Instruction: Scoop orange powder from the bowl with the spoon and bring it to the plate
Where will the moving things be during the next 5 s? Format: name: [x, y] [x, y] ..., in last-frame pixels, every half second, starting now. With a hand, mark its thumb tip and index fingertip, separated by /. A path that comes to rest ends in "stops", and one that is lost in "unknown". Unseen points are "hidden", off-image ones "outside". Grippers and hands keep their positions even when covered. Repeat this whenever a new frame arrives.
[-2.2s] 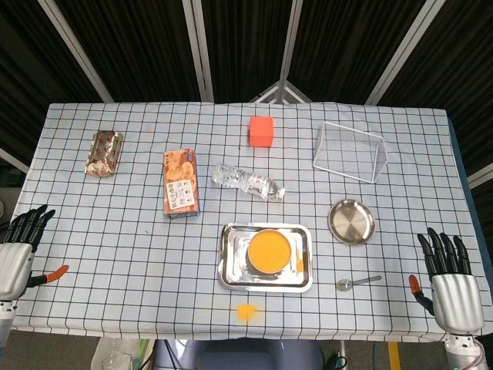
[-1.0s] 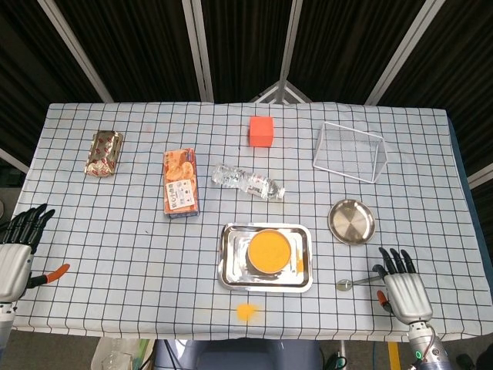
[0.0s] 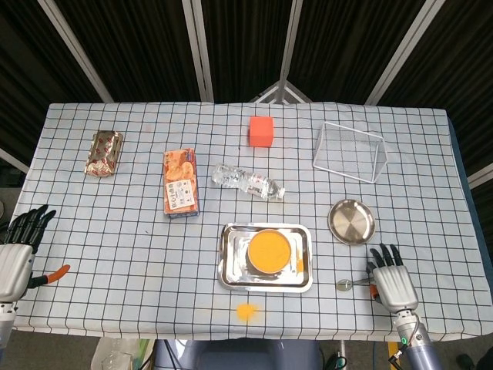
clear plastic spoon: [357, 283] [357, 283] [357, 284] [357, 284] [358, 281] [351, 270] [333, 254] [296, 249] [288, 245] [287, 248] [293, 252]
right robot hand: [372, 285]/[368, 271] [370, 285]/[367, 271] [371, 285]/[368, 276] [371, 285]/[368, 278] [371, 282]/[369, 275] [364, 272]/[364, 265] [344, 257]/[345, 249] [310, 252]/[310, 243] [301, 248]/[301, 239] [298, 251]/[299, 243] [302, 255]/[304, 246]

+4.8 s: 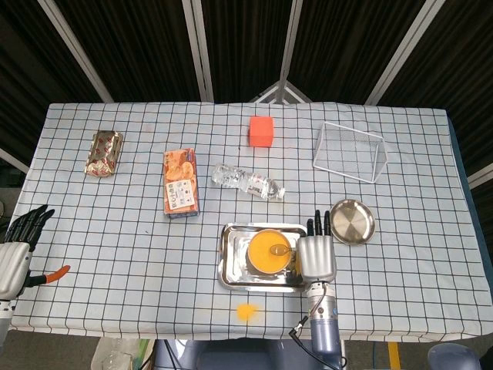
right robot hand: [300, 253]/[302, 244] [302, 257]/[304, 248] [298, 258]/[300, 249] [294, 256]/[296, 247] stops

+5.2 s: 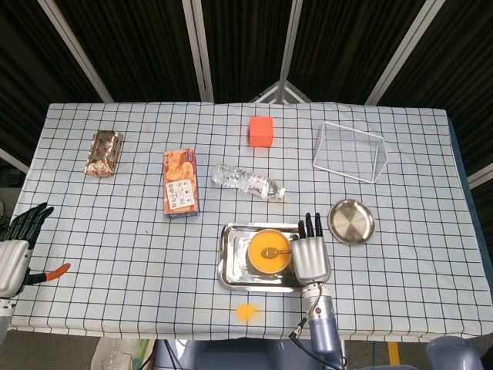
clear plastic spoon: [282, 252] [282, 252] [282, 252] [281, 251] [282, 244] [285, 233] [284, 236] [278, 245] [284, 247] [293, 248] [291, 252]
right robot hand: [295, 254]/[295, 245] [294, 254]/[294, 245] [294, 254]/[295, 245] [294, 254]/[294, 245] [295, 247]/[294, 239] [298, 238]/[295, 230] [298, 240]/[292, 233] [296, 245]/[281, 241] [304, 245]/[287, 242] [311, 246]/[295, 242] [305, 252]/[290, 247]

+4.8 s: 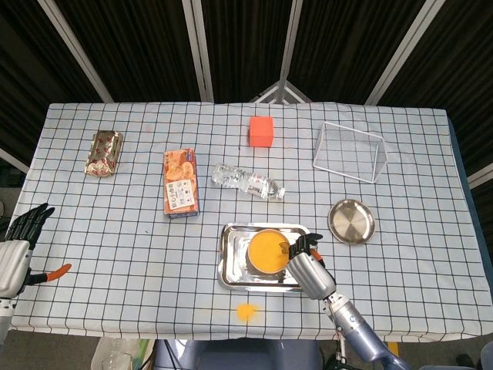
clear plastic spoon: [295, 251] [284, 253] [292, 247] [293, 250] [288, 252] [286, 251] [285, 253] [294, 249] [291, 252] [288, 254] [291, 251]
right robot hand: [311, 250]/[297, 246] [296, 256]/[281, 250] [308, 246]/[292, 242] [308, 252]/[292, 247] [302, 256]/[285, 250] [299, 255]/[283, 249] [297, 256]/[282, 251] [310, 250]/[294, 245] [305, 253]/[290, 249] [302, 256]/[287, 252] [307, 253]/[292, 248]

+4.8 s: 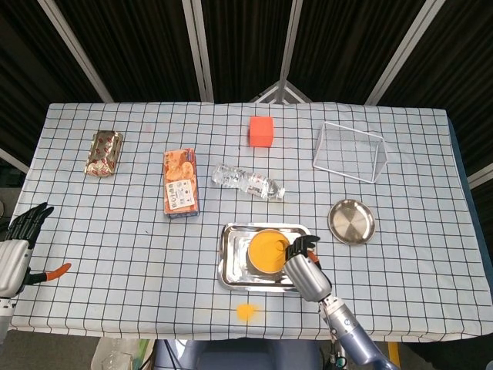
clear plastic spoon: [292, 251] [290, 252] [291, 253] [289, 252] [286, 254] [287, 253] [292, 247] [331, 229] [366, 222] [367, 227] [362, 229]
right robot hand: [308, 251]/[293, 247] [305, 255]/[290, 250] [305, 255]/[291, 250] [302, 254]/[290, 249] [297, 255]/[287, 250] [298, 254]/[291, 247] [307, 249]/[293, 244] [345, 232]/[330, 227] [378, 227]/[370, 221] [379, 232]/[374, 225] [374, 234]/[369, 226]

